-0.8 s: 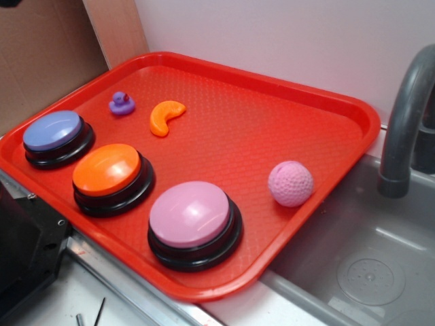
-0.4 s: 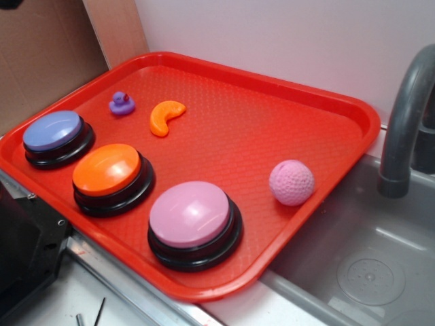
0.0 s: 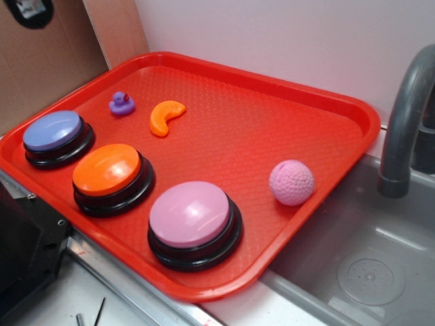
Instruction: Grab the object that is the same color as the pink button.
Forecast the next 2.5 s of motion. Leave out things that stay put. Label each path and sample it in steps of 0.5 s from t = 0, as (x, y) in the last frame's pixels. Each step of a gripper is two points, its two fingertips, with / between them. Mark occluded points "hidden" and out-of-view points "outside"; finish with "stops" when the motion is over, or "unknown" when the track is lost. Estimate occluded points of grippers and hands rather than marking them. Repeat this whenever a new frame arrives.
pink dimpled ball: (292, 183) (292, 183) (292, 183) (292, 183) (288, 188) (284, 193)
robot's right gripper: outside/(46, 17) (145, 24)/(134, 54) (234, 69)/(216, 109) (285, 130)/(267, 173) (304, 168)/(286, 214) (300, 189)/(286, 221)

